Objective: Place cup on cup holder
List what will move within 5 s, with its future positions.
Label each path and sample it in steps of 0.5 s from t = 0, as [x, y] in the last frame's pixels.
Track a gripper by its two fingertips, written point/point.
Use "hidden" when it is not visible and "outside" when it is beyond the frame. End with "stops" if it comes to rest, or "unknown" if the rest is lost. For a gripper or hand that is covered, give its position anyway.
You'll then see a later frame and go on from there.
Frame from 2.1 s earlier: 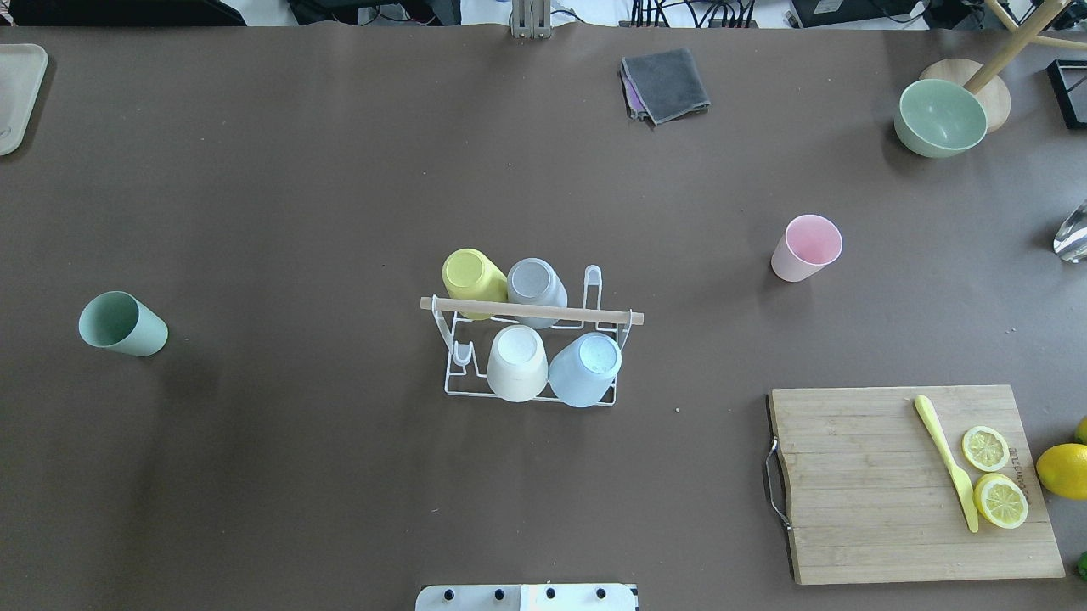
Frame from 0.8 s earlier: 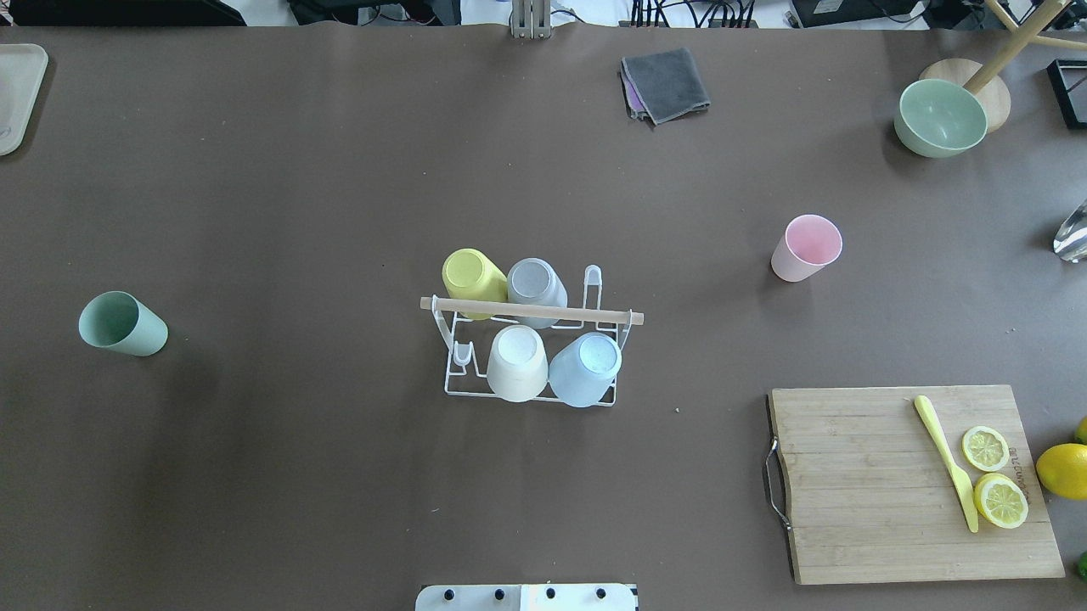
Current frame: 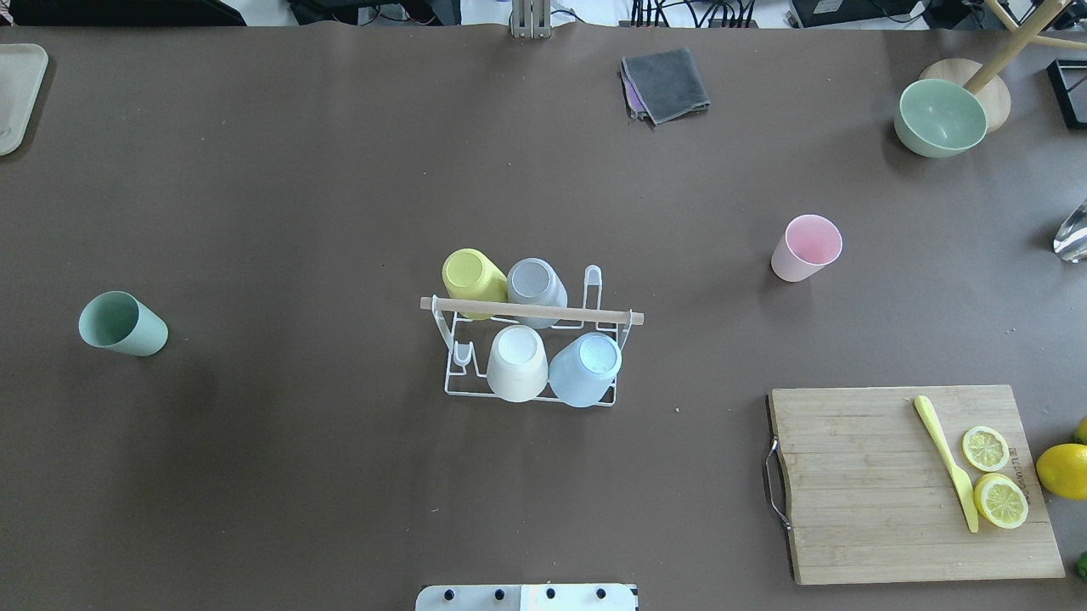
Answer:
robot's left gripper: outside outside outside outside/[10, 152] [39, 186]/[94, 198] [89, 211]/[148, 220] [96, 219]/[158, 231] [98, 248]/[158, 261] [115, 272]/[175, 280] [118, 284]/[178, 291] [118, 301]/[178, 308]
robot's right gripper: outside outside outside [1056, 172]/outside [985, 178]/[1055, 161] [941, 168]/[1002, 129] [862, 178]/[912, 132] [807, 196]/[832, 143] [786, 225]/[802, 173] [757, 242]/[764, 188] [765, 246]/[761, 195]

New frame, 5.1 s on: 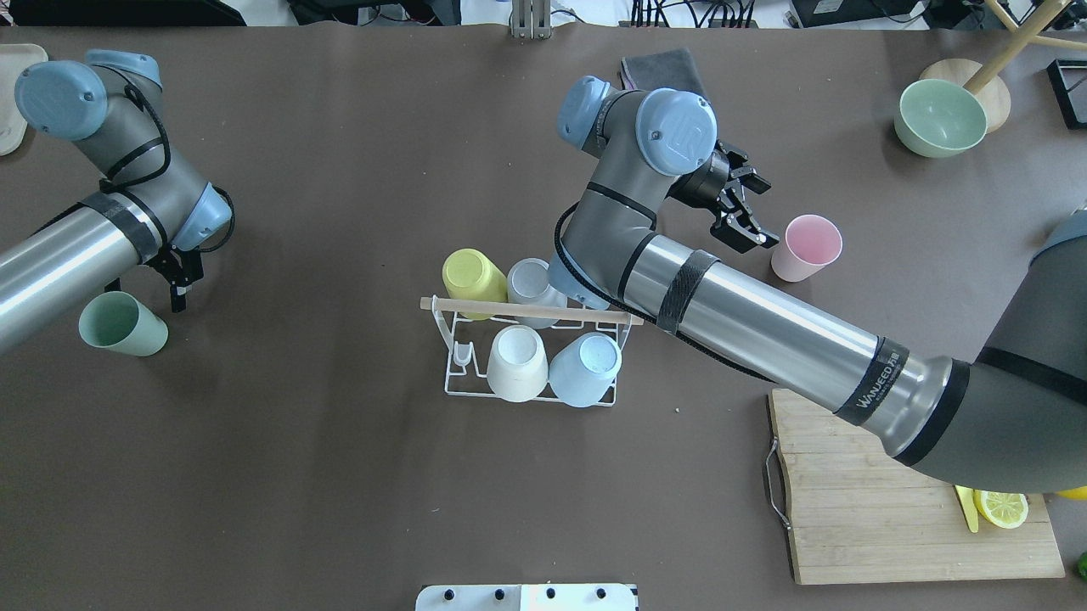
mint green cup: [124, 324] [124, 324] [124, 324] [124, 324] [124, 324] [124, 324] [124, 318] [112, 281] [102, 222] [97, 162] [97, 127]
pink cup: [807, 248] [807, 248] [807, 248] [807, 248] [807, 248] [807, 248] [808, 248] [813, 248] [833, 220] [866, 188] hidden
robot's left gripper: [116, 304]/[176, 311] [107, 312]/[167, 319] [106, 316]/[164, 324] [106, 320]/[165, 327] [108, 323]/[163, 330] [116, 329]/[159, 334] [117, 323]/[161, 328] [103, 285]/[148, 290] [98, 227]/[142, 229] [99, 159]/[140, 158] [98, 118]/[136, 117]
robot's right gripper: [772, 244]/[765, 194] [807, 224]/[792, 177] [813, 229]/[808, 181] [791, 256]/[808, 210] [784, 244]/[805, 200] [780, 263]/[800, 221] [780, 282]/[798, 241] [789, 278]/[799, 245] [811, 254]/[818, 222] [861, 200]/[870, 165] [873, 123]/[893, 91]

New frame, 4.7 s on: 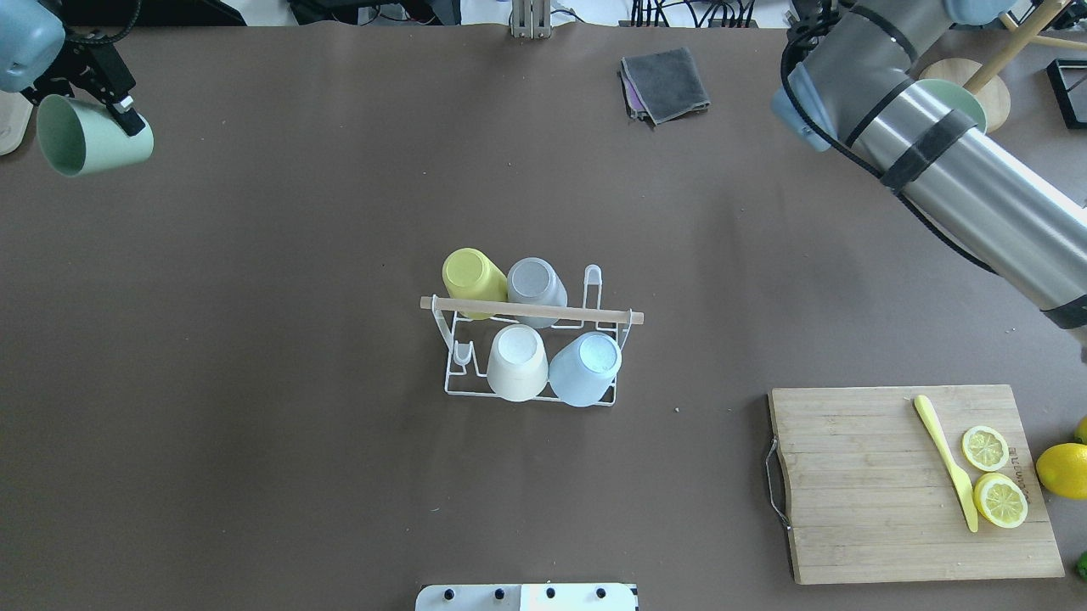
mint green cup: [93, 137] [100, 119] [112, 97] [112, 71] [132, 52] [232, 119] [332, 186] [391, 253] [424, 318] [434, 343] [437, 343]
pink cup: hidden [893, 104] [862, 85] [795, 66] [734, 61] [735, 92] [737, 122] [710, 138] [665, 145] [612, 160] [578, 207]
robot's left gripper: [97, 136]/[136, 134] [103, 107]/[139, 107] [116, 83]/[147, 83] [117, 57]/[144, 58] [122, 12]/[145, 24] [204, 15]/[221, 43] [346, 121]/[357, 168] [403, 231]/[415, 289] [435, 286]/[446, 348] [432, 309]/[442, 370] [433, 308]/[444, 368]
robot's right gripper: [874, 166]/[888, 132] [867, 114]/[889, 85] [833, 88]/[860, 64] [777, 54]/[808, 33] [707, 55]/[739, 35] [704, 75]/[735, 55] [732, 114]/[759, 94] [702, 126]/[727, 110] [671, 125]/[694, 107] [580, 164]/[607, 135] [553, 210]/[581, 170]

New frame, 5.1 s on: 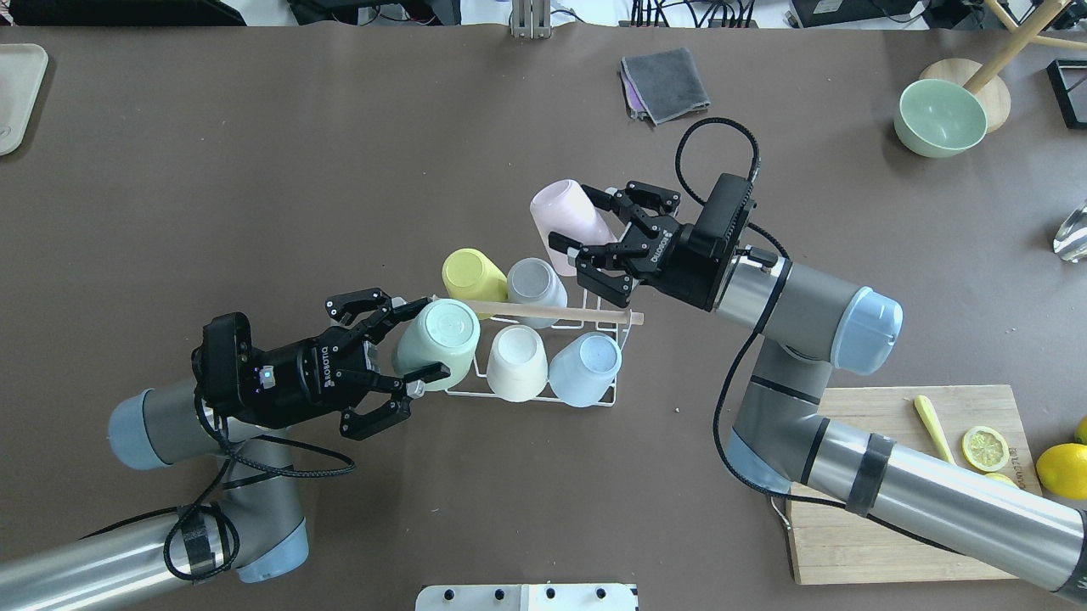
mint green cup: [438, 343] [444, 340] [447, 336] [452, 335] [455, 336] [458, 340] [461, 347] [464, 354] stops
pink cup: [574, 226] [582, 254] [586, 248] [589, 251] [593, 275] [596, 292] stops
robot's left gripper: [435, 308]/[446, 367] [442, 305]/[454, 362] [443, 300]/[456, 355] [451, 299]/[465, 353] [456, 302]/[469, 357] [456, 303]/[469, 358] [447, 297]/[465, 373] [446, 296]/[464, 373] [442, 268]/[464, 342] [428, 174]/[460, 238] [371, 113]/[413, 162]
robot's right gripper: [551, 232]/[578, 191] [559, 263]/[586, 218] [563, 258]/[591, 213] [561, 257]/[592, 210] [564, 258]/[605, 200] [624, 242]/[658, 187] [768, 230]/[795, 187] [914, 226]/[949, 204] [1058, 211]/outside outside outside

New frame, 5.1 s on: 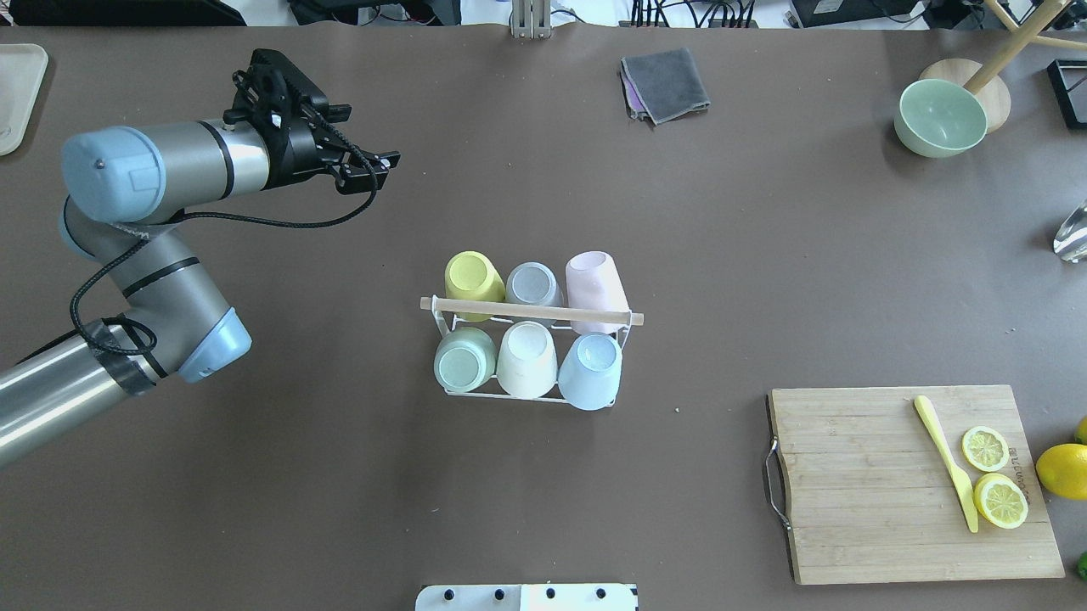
robot's left gripper: [352, 113]/[396, 157] [240, 131]/[294, 164] [56, 162]/[120, 182] outside outside outside outside outside stops

